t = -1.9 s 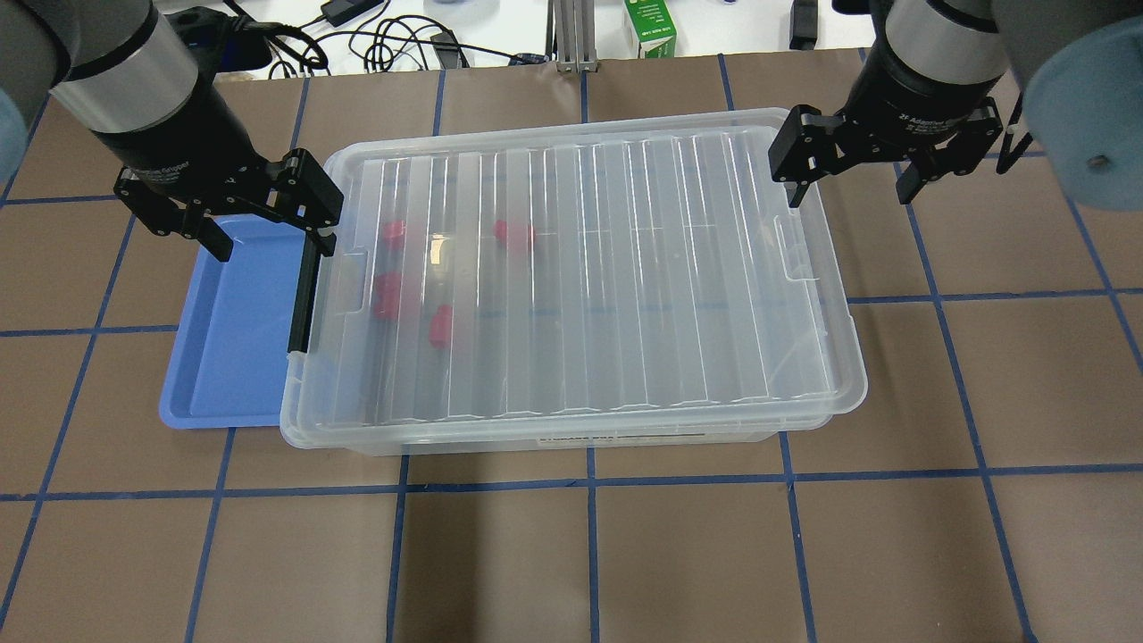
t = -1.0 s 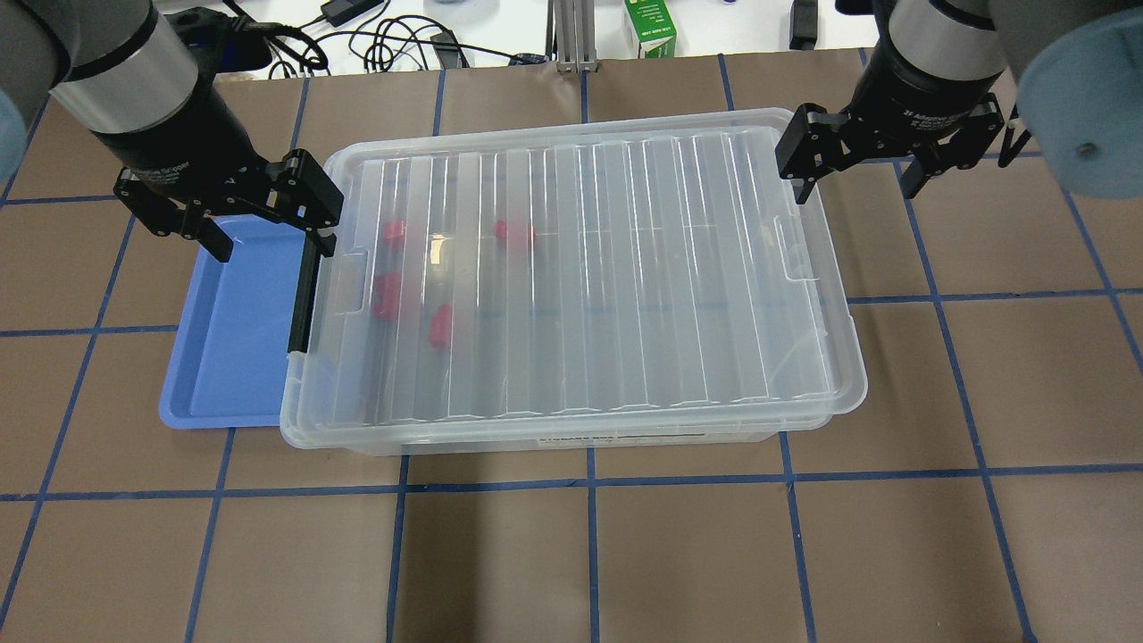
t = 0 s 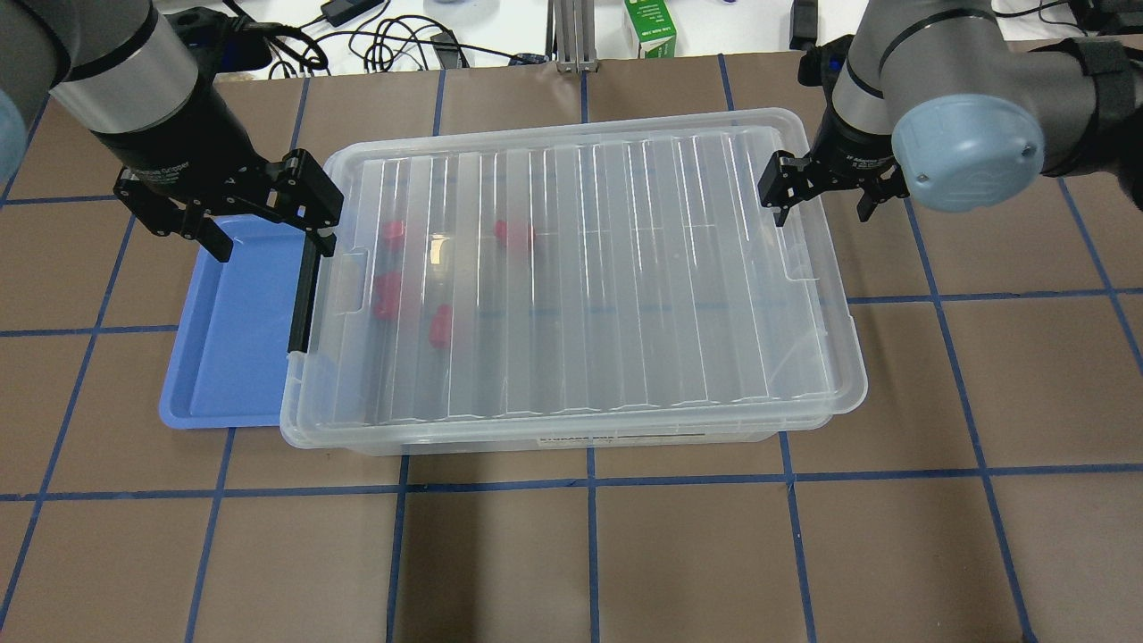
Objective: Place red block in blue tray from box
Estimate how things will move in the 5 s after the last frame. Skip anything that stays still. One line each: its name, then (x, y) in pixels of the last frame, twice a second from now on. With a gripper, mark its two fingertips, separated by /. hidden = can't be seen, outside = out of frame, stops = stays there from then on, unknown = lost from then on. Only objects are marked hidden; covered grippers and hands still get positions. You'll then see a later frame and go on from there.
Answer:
clear plastic box lid: (573, 273) (578, 272) (585, 271) (627, 270) (661, 269) (692, 267) (723, 267) (745, 266) (754, 266) (770, 266) (773, 266)
robot's left gripper: (234, 254)/(328, 249) (234, 254)/(328, 248) (234, 254)/(328, 249) (234, 254)/(328, 249) (234, 254)/(328, 248) (233, 254)/(328, 249) (233, 254)/(328, 249) (234, 254)/(329, 248) (232, 232)/(324, 230) (239, 232)/(327, 230) (298, 260)/(374, 254)
robot's right gripper: (783, 216)/(860, 213) (802, 224)/(877, 221) (819, 222)/(894, 218) (858, 218)/(933, 213) (893, 213)/(969, 208) (930, 213)/(1007, 207) (960, 213)/(1038, 208) (984, 214)/(1063, 211) (991, 214)/(1070, 212) (1006, 216)/(1085, 215) (1011, 206)/(1091, 204)

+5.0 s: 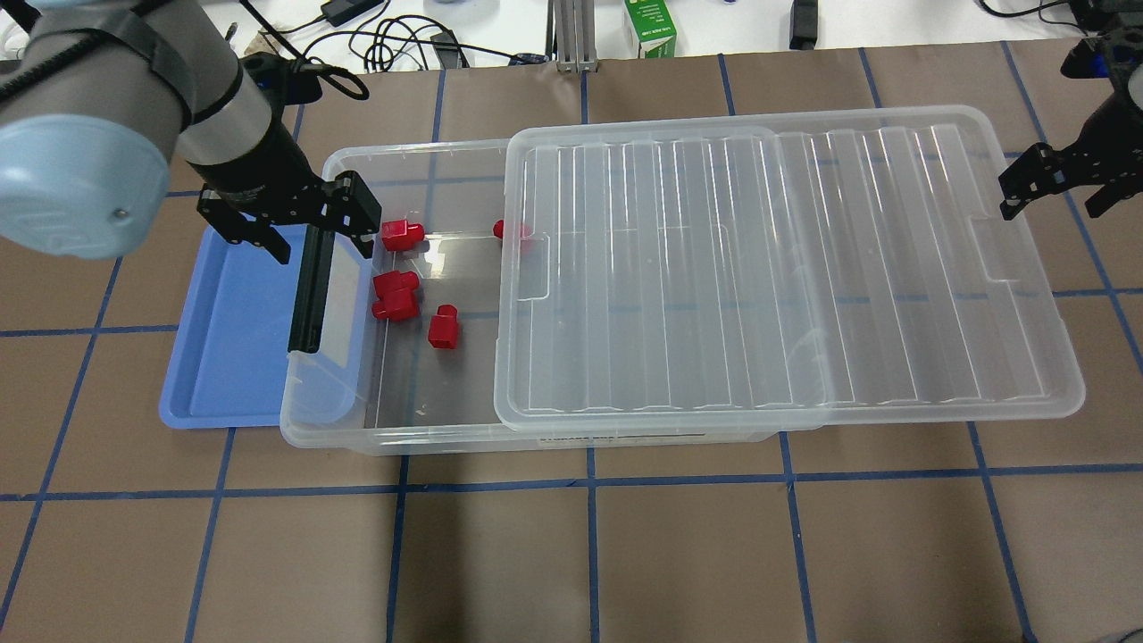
red block: (443, 327) (443, 327) (443, 327) (443, 327) (443, 327) (443, 327) (443, 327) (443, 327) (440, 314) (412, 274) (318, 243)
robot's left gripper: (293, 258)/(370, 252) (328, 281)/(386, 277) (352, 296)/(403, 293) (380, 297)/(428, 294) (411, 307)/(457, 304) (420, 321)/(464, 317) (425, 330)/(468, 326) (429, 343)/(470, 340) (437, 335)/(459, 333) (424, 287)/(447, 285) (374, 232)/(400, 229)
robot's right gripper: (1010, 209)/(1090, 208) (1038, 160)/(1128, 159) (1086, 151)/outside (1012, 147)/(1123, 148) (849, 164)/(955, 169) (811, 165)/(912, 165) (808, 164)/(908, 164) (807, 164)/(907, 164) (805, 152)/(905, 153) stops

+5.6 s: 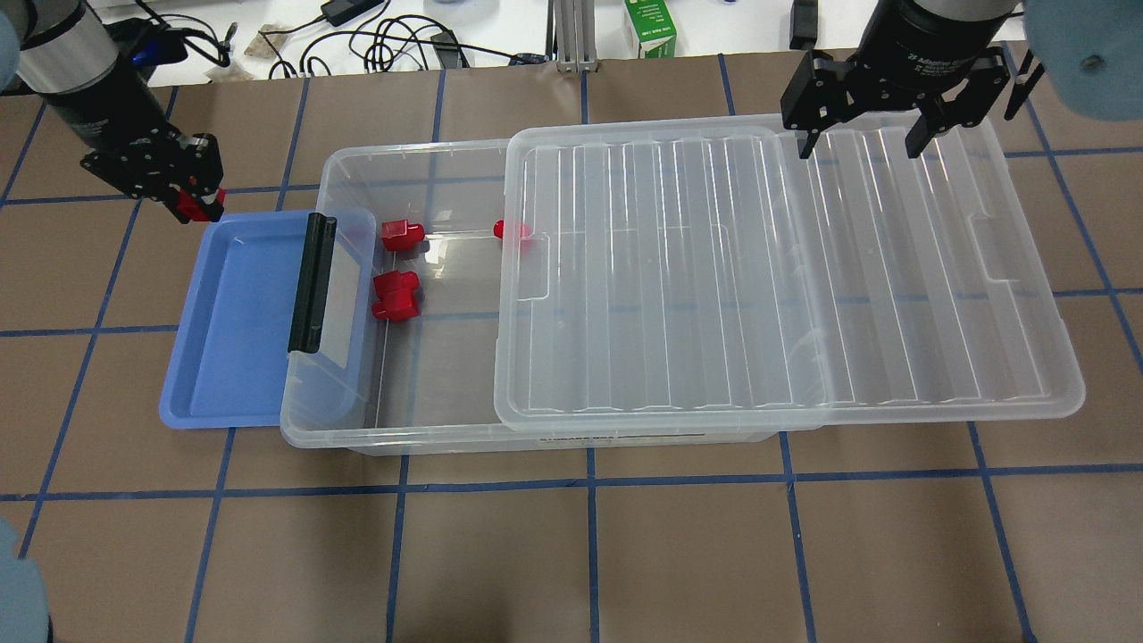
clear plastic box lid: (773, 266) (773, 266) (773, 266) (773, 266) (773, 266) (773, 266) (770, 266) (737, 266) (702, 267) (635, 269) (593, 273)
red block: (198, 204) (220, 253) (245, 288) (262, 305) (267, 307) stops
robot's left gripper: (194, 219)/(221, 217) (206, 268)/(228, 267) (243, 304)/(263, 303) (259, 320)/(278, 319) (255, 322)/(285, 320) (217, 287)/(273, 285) (168, 239)/(233, 237) (122, 211)/(198, 211) (135, 209)/(220, 208) (143, 212)/(233, 210) (139, 208)/(230, 206)
robot's right gripper: (807, 150)/(906, 150) (885, 145)/(984, 137) (1049, 148)/outside (1137, 215)/outside (1096, 246)/outside (1066, 257)/outside (1040, 261)/(1116, 259) (1002, 256)/(1078, 254) (949, 254)/(1024, 252) (887, 250)/(962, 246) (851, 247)/(925, 242)

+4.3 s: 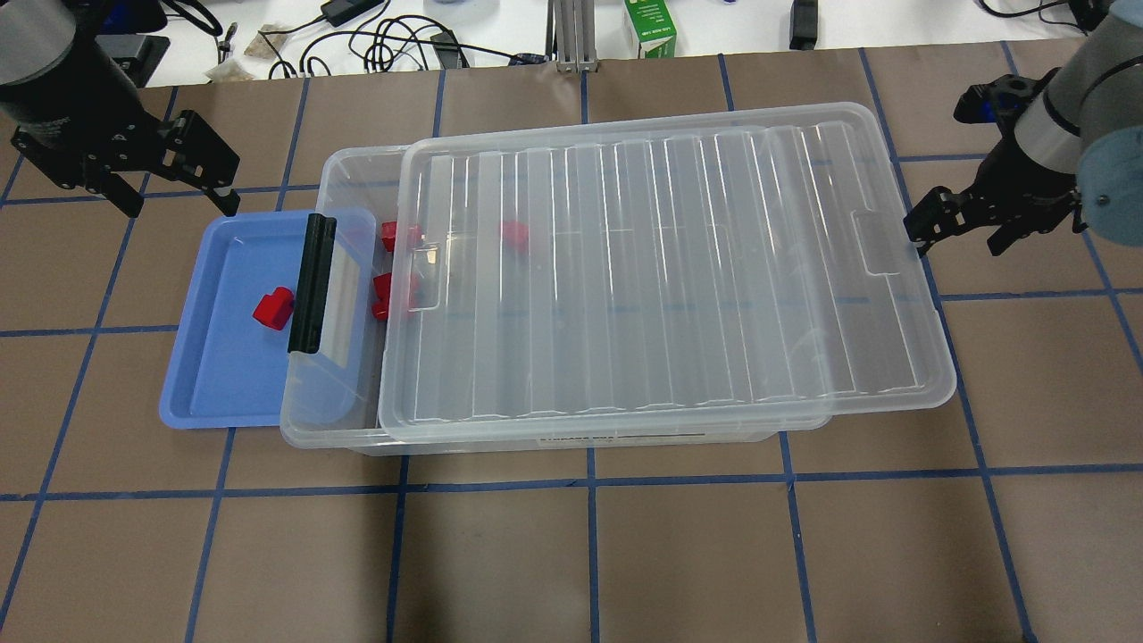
clear plastic box lid: (655, 268) (613, 271) (581, 273) stops
robot's left gripper: (143, 210)/(232, 209) (139, 210)/(231, 208) (147, 213)/(237, 209) (149, 226)/(240, 224) (201, 270)/(296, 273) (223, 267)/(322, 269) stops
robot's right gripper: (916, 252)/(990, 249) (865, 247)/(940, 243) (840, 247)/(914, 241) (844, 231)/(919, 224) (882, 183)/(969, 175) (884, 183)/(983, 176) (804, 193)/(904, 185) (798, 200)/(898, 191) stops

